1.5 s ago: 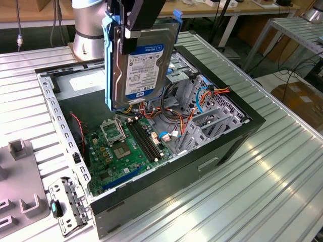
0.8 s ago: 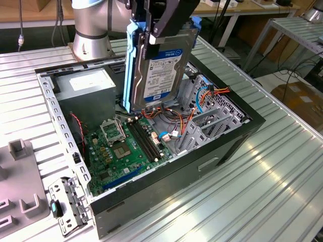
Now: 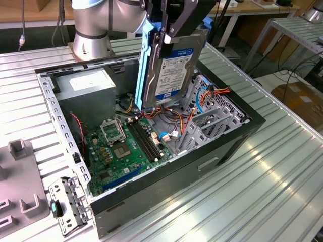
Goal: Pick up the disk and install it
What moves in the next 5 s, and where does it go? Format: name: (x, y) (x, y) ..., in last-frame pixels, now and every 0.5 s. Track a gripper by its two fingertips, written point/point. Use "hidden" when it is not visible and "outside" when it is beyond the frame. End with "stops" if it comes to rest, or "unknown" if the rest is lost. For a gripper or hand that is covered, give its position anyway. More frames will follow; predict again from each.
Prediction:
hard disk in blue caddy: (171, 66) (176, 70) (181, 74) (189, 77) (197, 79) (205, 82) (213, 84) (220, 84) (226, 84) (229, 84) (229, 84)
gripper: (155, 47)/(165, 56) (158, 48)/(167, 58) (164, 55)/(173, 65) (175, 58)/(185, 67) (186, 58)/(196, 67) (197, 63)/(207, 73) (204, 69)/(215, 78) (212, 70)/(222, 79) (220, 70)/(230, 78) stops

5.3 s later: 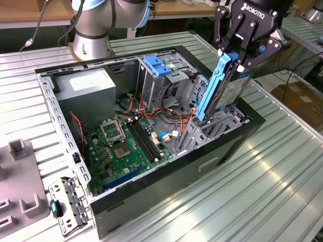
hard disk in blue caddy: (229, 84) (228, 85) (226, 87) (225, 89) (224, 90) (223, 91) (223, 92) (222, 94) (221, 96) (219, 99) (217, 102)
gripper: (221, 71)/(231, 79) (221, 71)/(231, 79) (219, 73)/(229, 81) (218, 75)/(227, 84) (216, 78)/(226, 86) (216, 79)/(226, 87) (216, 79)/(225, 87) (215, 81)/(224, 89) (214, 84)/(223, 92) (212, 87)/(220, 95) (209, 92)/(218, 100)

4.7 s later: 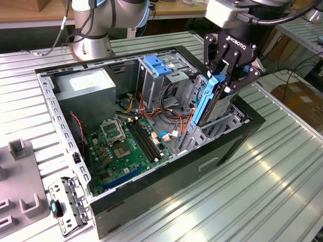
hard disk in blue caddy: (218, 100) (216, 104) (214, 107) (212, 111) (211, 113) (208, 119) (203, 127) stops
gripper: (210, 90)/(219, 98) (208, 94)/(217, 102) (206, 98)/(214, 106) (204, 101)/(212, 109) (203, 103)/(211, 111) (203, 103)/(211, 111) (202, 101)/(213, 113) (203, 106)/(210, 113) (204, 111)/(206, 113) stops

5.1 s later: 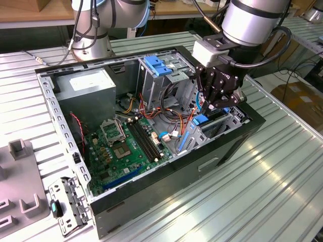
gripper: (205, 112)/(205, 112) (205, 112)/(205, 112) (206, 112)/(207, 112) (209, 111)/(209, 111) (210, 110)/(210, 110) (210, 110)/(210, 110) (211, 110)/(211, 110) (212, 109)/(212, 109) (214, 106)/(214, 106) (218, 104)/(218, 104) (224, 101)/(224, 101)

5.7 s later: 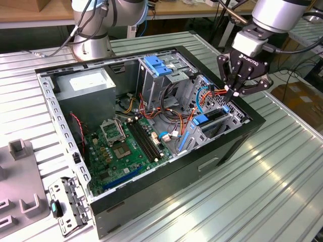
gripper: (227, 100)/(227, 100) (227, 99)/(228, 99) (228, 98)/(228, 99) (230, 96)/(230, 96) (230, 96)/(230, 96) (233, 93)/(233, 93) (234, 90)/(234, 90) stops

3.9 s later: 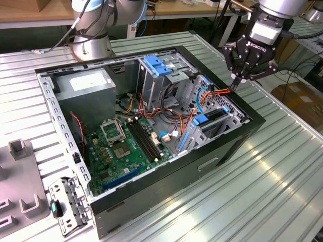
gripper: (233, 87)/(233, 88) (233, 87)/(234, 87) (233, 87)/(234, 87) (234, 87)/(234, 87) (233, 86)/(233, 87) (232, 86)/(233, 86) (230, 86)/(233, 87) (228, 87)/(234, 89) (226, 88)/(234, 90) (226, 89)/(233, 91) (229, 89)/(231, 89)

